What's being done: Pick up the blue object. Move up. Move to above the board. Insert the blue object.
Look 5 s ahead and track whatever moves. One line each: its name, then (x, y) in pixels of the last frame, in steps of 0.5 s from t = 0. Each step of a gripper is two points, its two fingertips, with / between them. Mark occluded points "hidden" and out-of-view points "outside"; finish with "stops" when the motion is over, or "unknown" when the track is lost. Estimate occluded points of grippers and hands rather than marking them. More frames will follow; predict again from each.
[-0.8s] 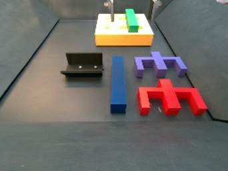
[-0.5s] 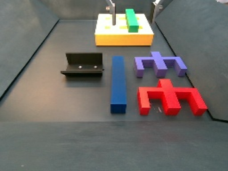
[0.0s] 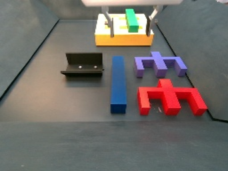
blue rectangular bar: (118, 83) (118, 83) (118, 83) (118, 83) (122, 83) (125, 84) (123, 83) (123, 82) (123, 72) (126, 37) (131, 7)
gripper: (112, 35)/(145, 35) (110, 53)/(141, 53) (108, 73)/(137, 73) (108, 80)/(136, 80) (108, 80)/(136, 81) (117, 81)/(129, 81) (115, 81)/(128, 81) (114, 79)/(127, 80) (114, 72)/(127, 73) (115, 37)/(131, 38) outside

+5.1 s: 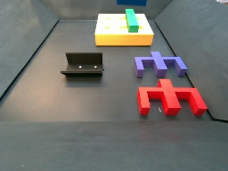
blue rectangular bar: (132, 1) hidden hidden hidden hidden hidden (110, 4) (111, 12) (113, 16) (114, 19) (115, 21)
gripper: outside outside outside outside outside outside (103, 1)/(112, 1) (106, 15)/(115, 15) (108, 18)/(116, 18) (110, 19)/(118, 20) (110, 20)/(118, 21)

